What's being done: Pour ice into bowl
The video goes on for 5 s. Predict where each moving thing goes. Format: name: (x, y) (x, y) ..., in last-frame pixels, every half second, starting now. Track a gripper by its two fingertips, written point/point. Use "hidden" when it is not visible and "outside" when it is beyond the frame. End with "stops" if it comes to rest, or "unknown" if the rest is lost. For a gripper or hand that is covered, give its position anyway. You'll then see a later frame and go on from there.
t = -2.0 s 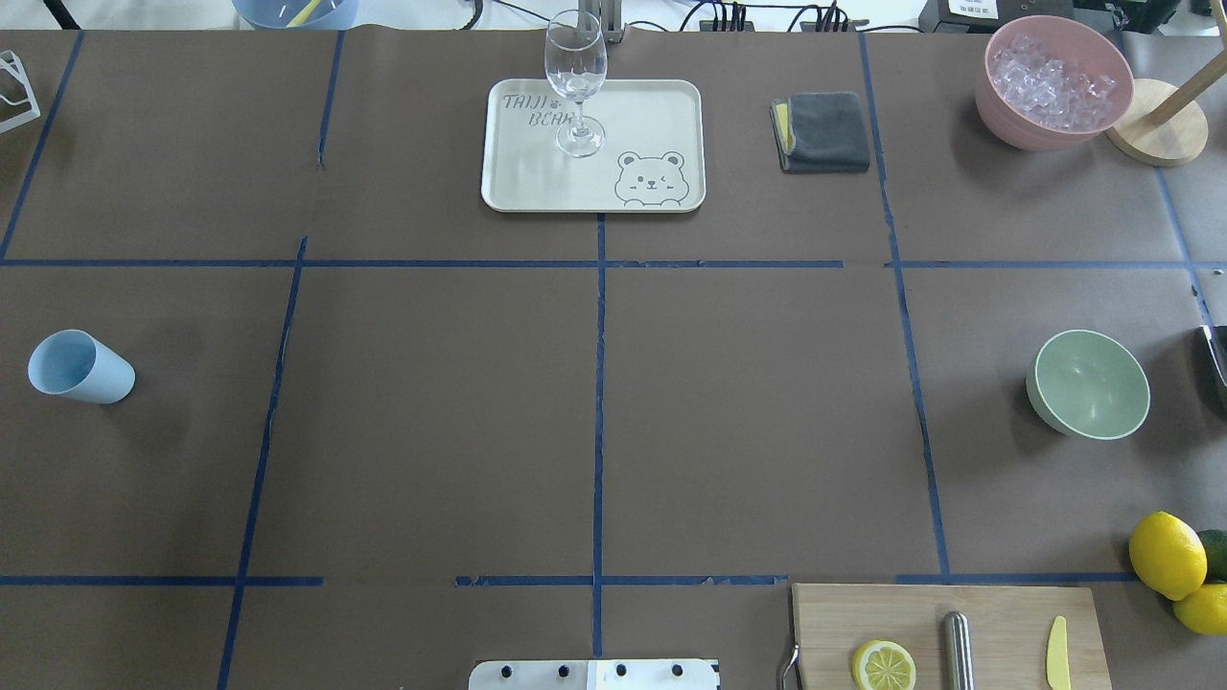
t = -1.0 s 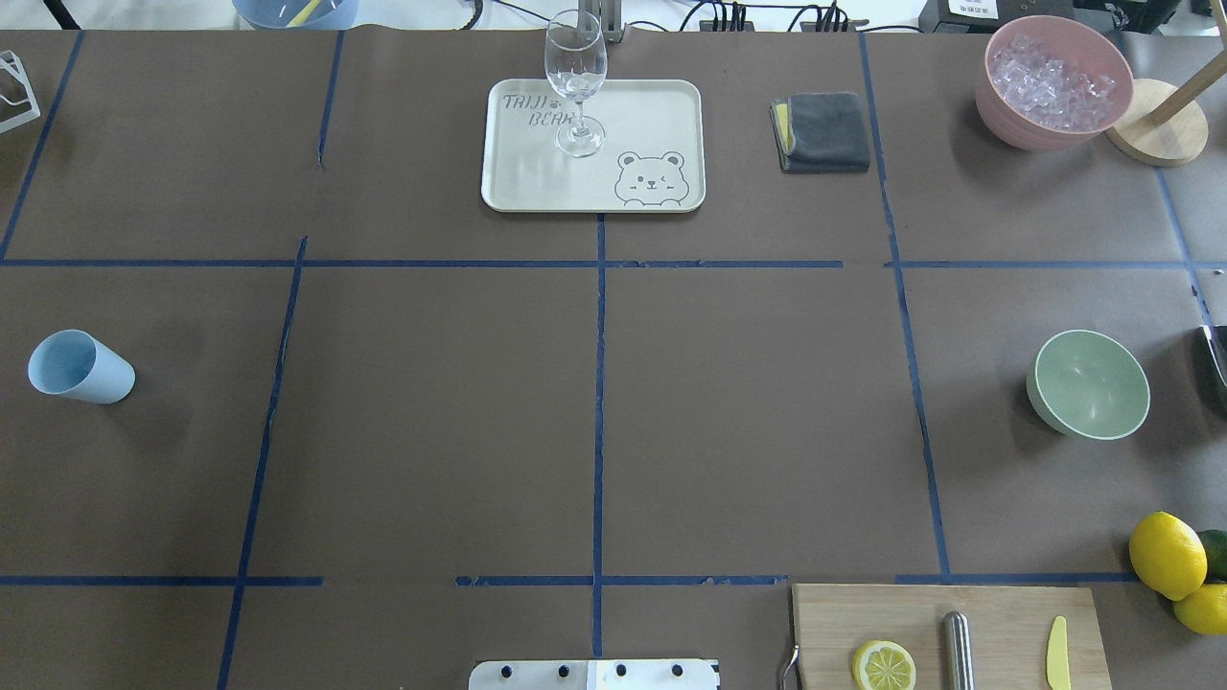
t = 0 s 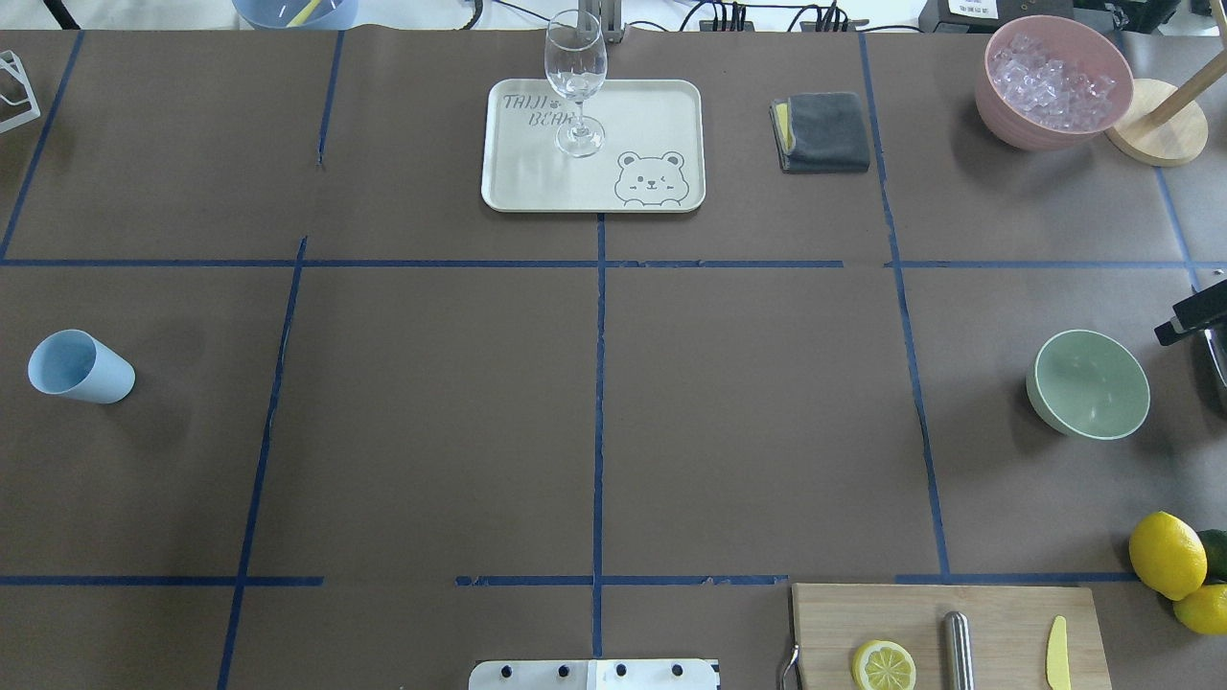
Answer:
green bowl: (1087, 385) (1087, 385) (1087, 385) (1070, 373) (991, 339) (808, 323) (629, 350) (510, 369) (499, 379) stops
robot's right gripper: (1152, 340)/(1215, 339) (1121, 363)/(1185, 362) (1110, 381)/(1162, 382) (1105, 384)/(1109, 384) (1028, 346)/(1032, 347) (818, 341)/(821, 342) (629, 380)/(633, 381) (546, 392)/(550, 393) (545, 404)/(550, 406) (502, 379)/(548, 403) (584, 326)/(649, 366)

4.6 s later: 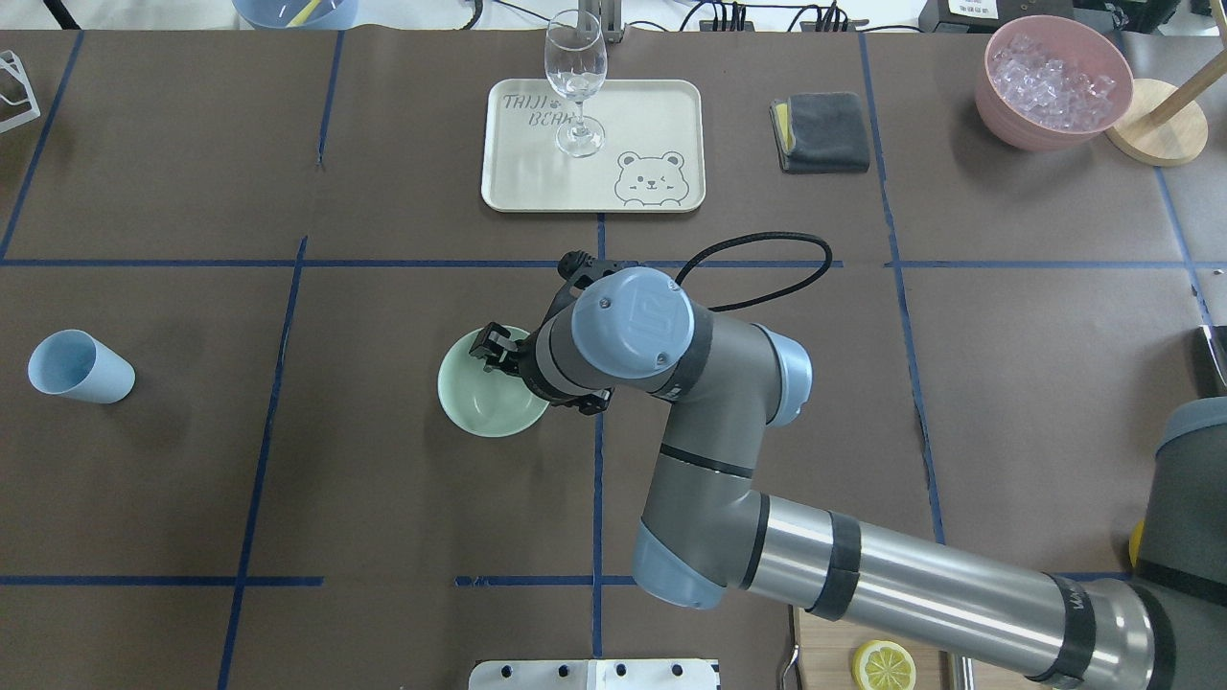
robot's left gripper: outside outside outside outside/(28, 321) outside/(7, 346) outside/(31, 371) (7, 422)/(81, 425) (23, 428)/(97, 428) (42, 421)/(114, 421) (48, 413)/(120, 411) (50, 384)/(122, 378)
robot's right gripper: (498, 368)/(555, 398) (612, 319)/(676, 360) (672, 313)/(735, 354) stops

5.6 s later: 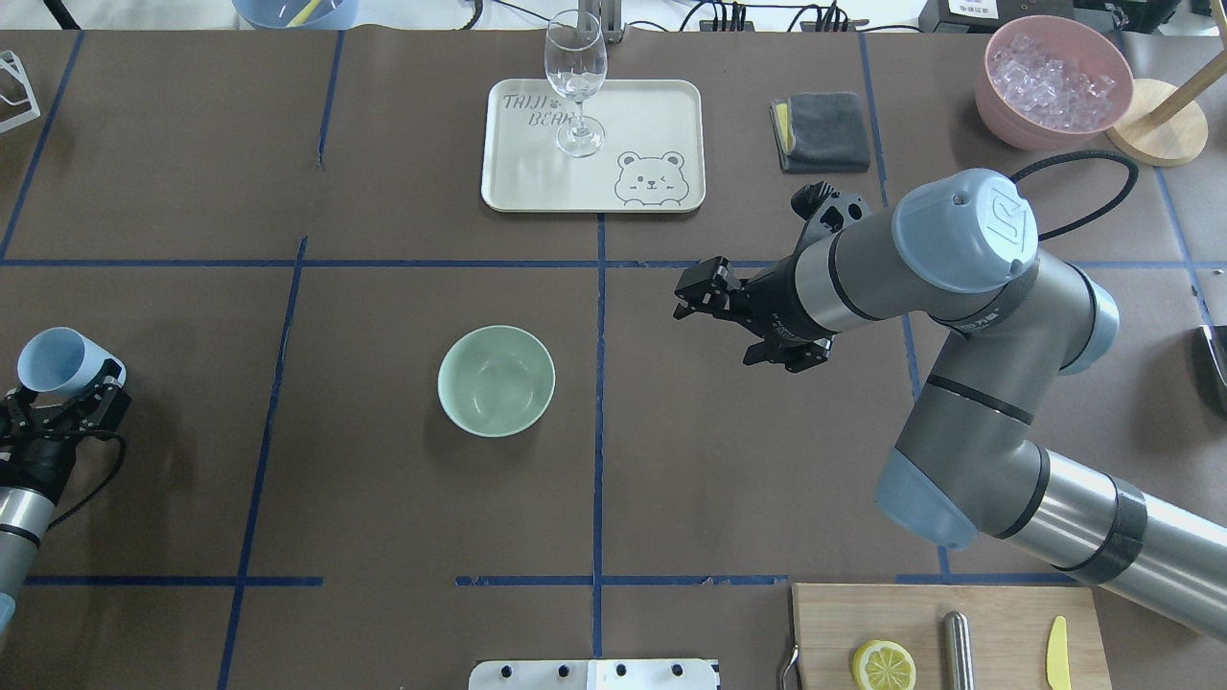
light blue cup: (71, 364) (69, 357) (67, 349) (64, 340) (70, 314) (131, 302) (283, 314) (395, 326) (425, 331) (434, 335) (437, 334)
clear ice cubes: hidden hidden hidden hidden hidden hidden hidden (381, 328) hidden (472, 348) (489, 373)
robot's left gripper: (41, 369)/(114, 360) (51, 353)/(125, 345) (49, 347)/(123, 339) (60, 332)/(115, 328) (69, 294)/(127, 303) (152, 274)/(215, 301) (297, 287)/(350, 321) (395, 283)/(432, 323) (426, 288)/(432, 329) (450, 295)/(436, 333) (452, 295)/(431, 331)
robot's right gripper: (680, 313)/(743, 355) (681, 314)/(744, 356) (682, 314)/(745, 356) (683, 314)/(745, 356) (682, 314)/(745, 356) (690, 318)/(753, 359) (699, 321)/(762, 362) (706, 314)/(767, 356) (711, 308)/(773, 351) stops

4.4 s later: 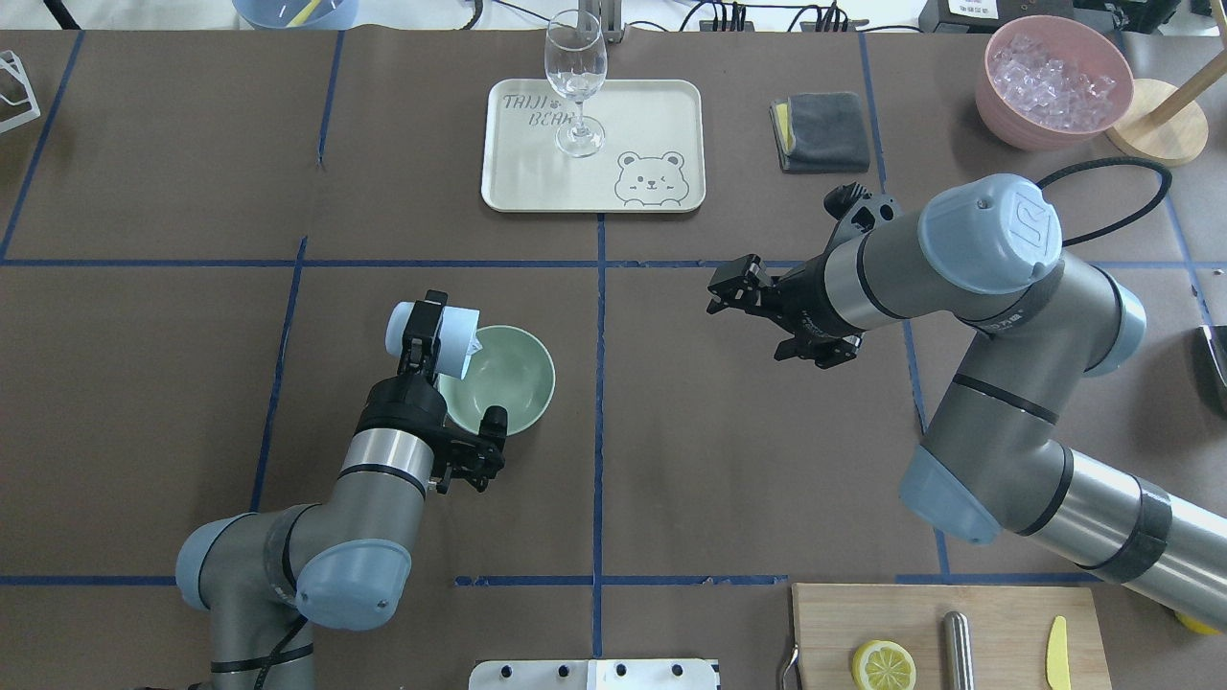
light blue cup: (433, 335) (437, 334) (422, 334) (359, 336) (283, 340) (194, 345) (85, 360) (30, 363) (54, 352) (77, 343) (82, 343)
clear ice cubes: (470, 345) (488, 371) (500, 389) stops
robot's left gripper: (449, 294)/(437, 332) (452, 296)/(431, 331) (441, 286)/(429, 326) (356, 295)/(382, 338) (262, 318)/(321, 339) (178, 336)/(241, 342) (90, 352)/(146, 352) (31, 354)/(86, 357) (60, 340)/(114, 341) (79, 333)/(131, 334) (83, 333)/(136, 334)

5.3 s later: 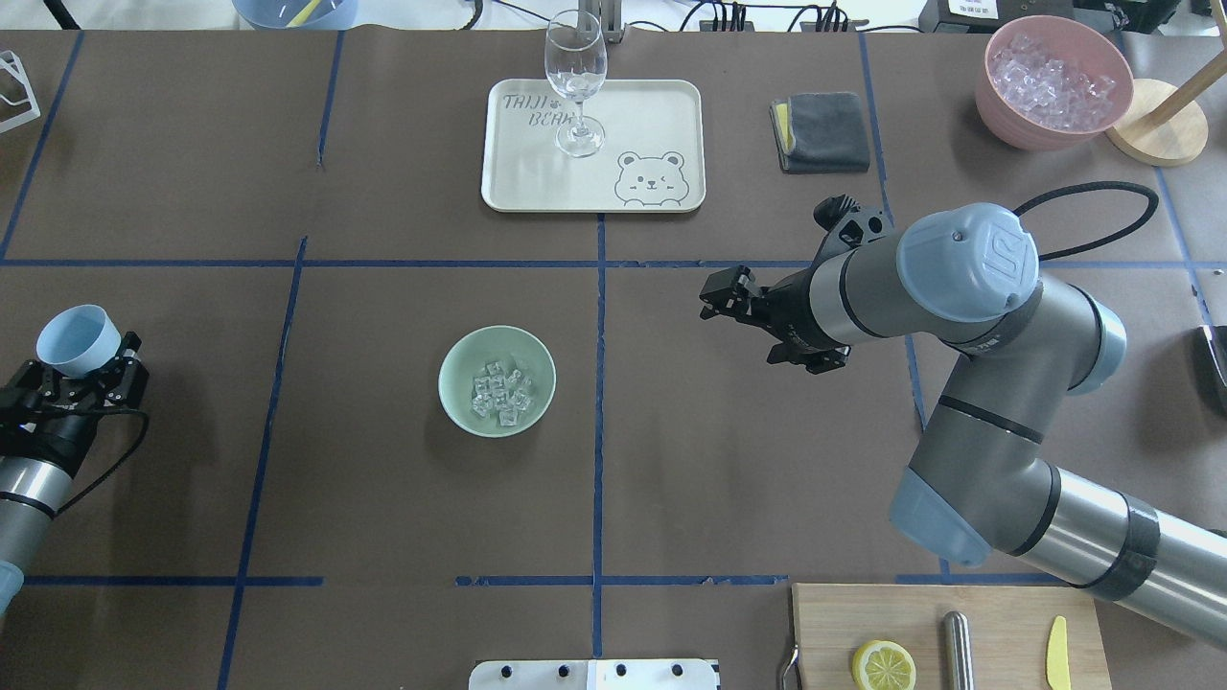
robot's left gripper: (82, 334)/(135, 335) (70, 340)/(143, 341) (64, 345)/(139, 350) (57, 375)/(129, 389) (36, 417)/(103, 447) outside/(42, 477) outside outside outside stops
robot's right gripper: (706, 313)/(767, 353) (706, 312)/(767, 353) (704, 312)/(764, 353) (702, 312)/(763, 353) (702, 311)/(763, 352) (703, 309)/(764, 350) (698, 310)/(759, 351) (647, 334)/(710, 373) (546, 384)/(614, 417) (498, 376)/(567, 405) (513, 376)/(577, 399)

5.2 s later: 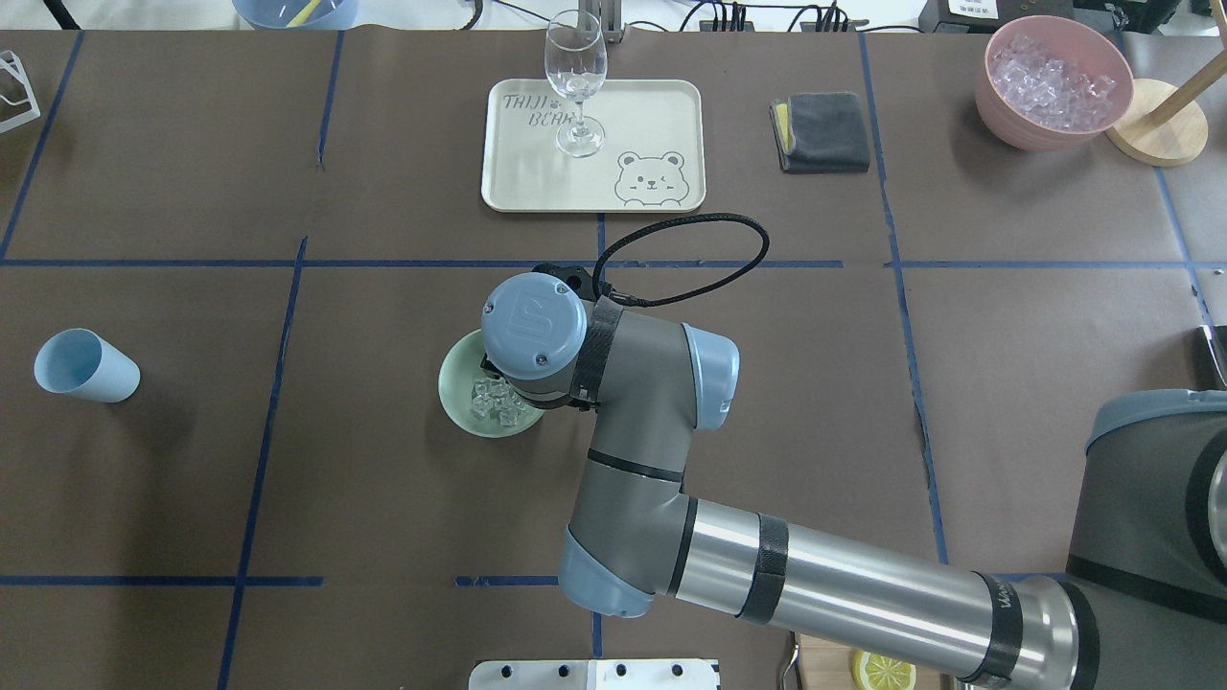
green bowl: (497, 381) (498, 381) (510, 376) (575, 364) (683, 358) (974, 352) (1081, 386) (1066, 371) (1039, 363) (1017, 369) (1012, 375)
clear ice cubes: (500, 391) (502, 391) (512, 387) (571, 377) (671, 372) (952, 364) (1058, 396) (1043, 382) (1017, 375) (996, 380) (991, 387)
robot's right gripper: (520, 382)/(583, 403) (539, 395)/(575, 407) (546, 394)/(552, 396) (635, 387)/(640, 389) (815, 371)/(819, 373) (1038, 373)/(1042, 374) (1116, 398)/(1120, 399) (1095, 380)/(1099, 381) (1064, 375)/(1068, 375) (1046, 380)/(1049, 381) (1032, 386)/(1050, 389)

